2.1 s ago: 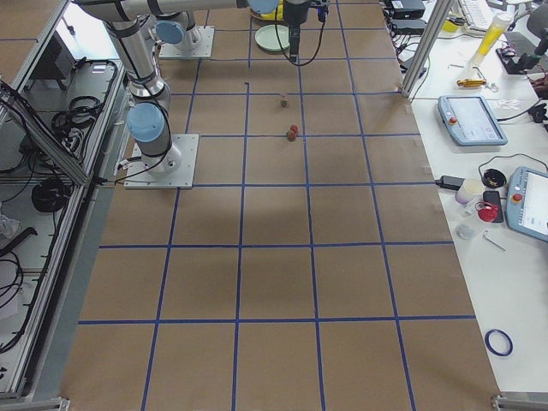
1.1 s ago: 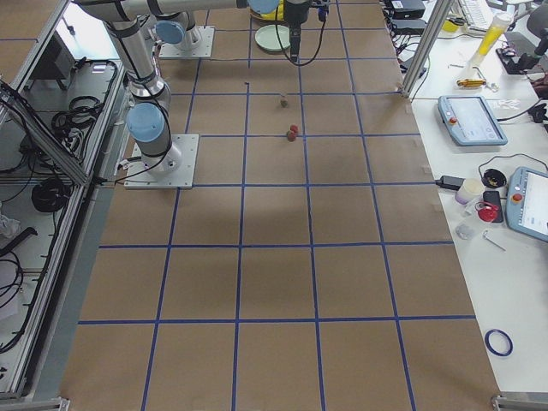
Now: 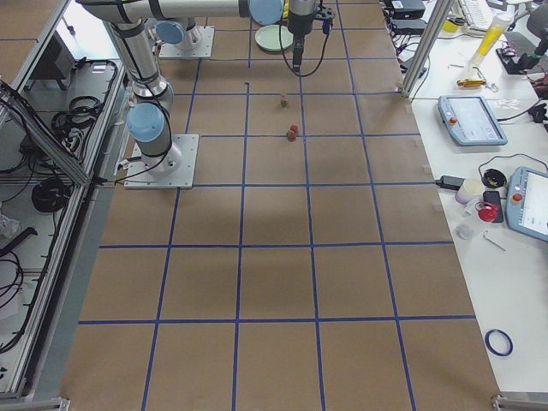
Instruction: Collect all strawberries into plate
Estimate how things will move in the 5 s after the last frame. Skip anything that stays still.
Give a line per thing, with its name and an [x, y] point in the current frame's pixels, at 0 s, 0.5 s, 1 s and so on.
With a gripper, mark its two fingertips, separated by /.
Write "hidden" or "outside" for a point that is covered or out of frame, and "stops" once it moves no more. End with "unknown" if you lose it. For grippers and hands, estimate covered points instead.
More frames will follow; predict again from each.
dark red strawberry: [291, 136] [291, 136] [291, 136] [291, 136] [291, 133] [291, 112] [291, 90] [284, 79] [272, 75] hidden hidden
robot's right gripper: [297, 56]/[296, 73] [300, 100]/[296, 117] [298, 122]/[283, 134] [299, 130]/[280, 136] [296, 134]/[276, 138] [293, 136]/[286, 138] [304, 103]/[297, 106] [277, 67]/[274, 71] [270, 72]/[267, 77] [276, 66]/[271, 77] [297, 94]/[288, 106]

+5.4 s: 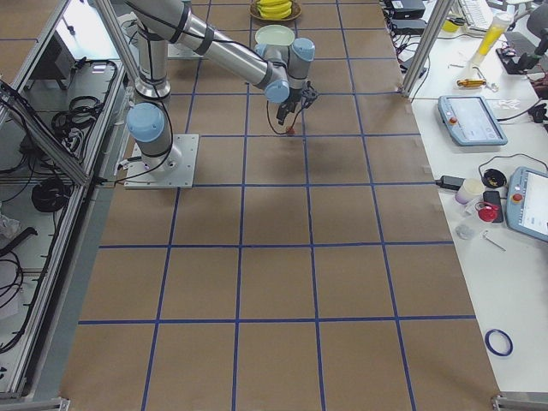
bright red strawberry: [289, 131] [290, 129] [291, 128] [287, 113] [279, 86] [277, 83] [277, 83] hidden hidden hidden [277, 83]
brownish red strawberry: hidden hidden hidden hidden [283, 103] [283, 103] [283, 103] [283, 103] [284, 96] [286, 84] [287, 73]
robot's right gripper: [291, 114]/[280, 125] [292, 123]/[281, 134] [291, 127]/[284, 134] [295, 110]/[291, 114] [278, 81]/[276, 85] [277, 79]/[273, 89] [284, 86]/[278, 98] [283, 98]/[276, 109] [283, 100]/[278, 109] [291, 94]/[288, 99] [289, 71]/[286, 76]

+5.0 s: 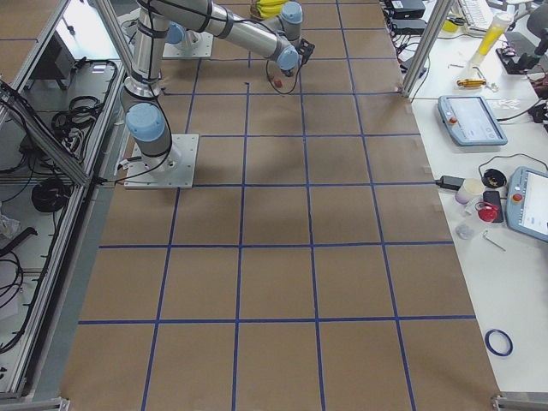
brownish red strawberry: [287, 73] [286, 73] [285, 73] [285, 73] [285, 73] [285, 73] [285, 73] [285, 68] [284, 59] [278, 41] [275, 38]
robot's left gripper: outside outside outside outside [280, 1]/[282, 13] [280, 41]/[283, 52] [282, 64]/[286, 74] [283, 72]/[285, 78] [286, 59]/[288, 64] [277, 38]/[278, 43] [272, 34]/[273, 43]
robot's right gripper: [290, 71]/[287, 77] [282, 68]/[279, 76] [289, 67]/[284, 82] [292, 63]/[288, 80] [293, 50]/[290, 67] stops

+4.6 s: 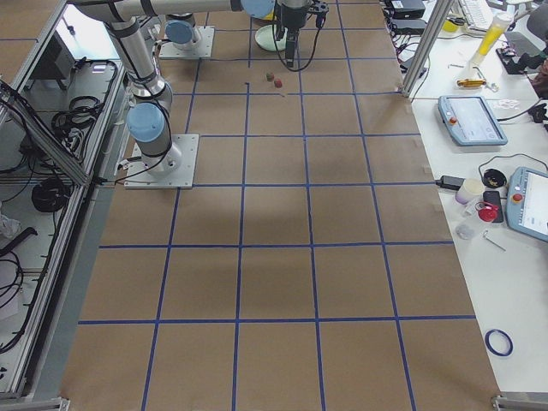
dark red strawberry: [270, 77] [270, 77] [270, 77] [270, 77] [271, 73] [274, 55] [270, 41] [263, 41] [264, 40] stops
robot's left gripper: [275, 37]/[276, 42] [272, 34]/[274, 44] [275, 50]/[280, 62] [267, 68]/[271, 80] [269, 75]/[270, 81] [274, 57]/[275, 62] [272, 34]/[272, 38] [271, 33]/[273, 44] [278, 55]/[284, 67] [278, 76]/[282, 87] [277, 83]/[279, 87]

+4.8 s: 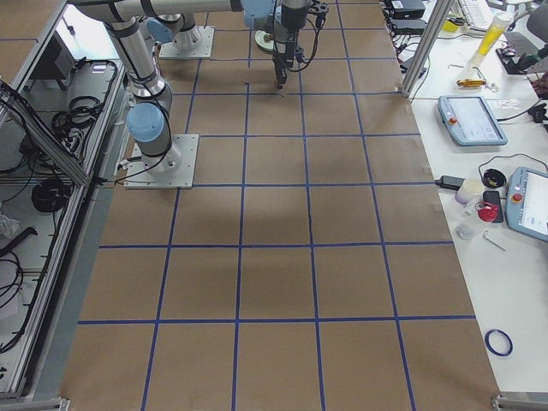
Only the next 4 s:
bright red strawberry: [277, 83] [276, 66] [274, 49] [272, 36] [269, 34] stops
robot's left gripper: [277, 82]/[279, 89] [280, 70]/[281, 75] [277, 41]/[277, 45] [273, 31]/[274, 40] [283, 5]/[283, 19] outside outside stops
robot's right gripper: [293, 51]/[290, 67] [293, 51]/[290, 67] [293, 51]/[290, 67] [293, 51]/[290, 67] [293, 51]/[290, 67] [294, 51]/[291, 67] [298, 45]/[295, 62] [302, 42]/[300, 59] [301, 43]/[300, 59]

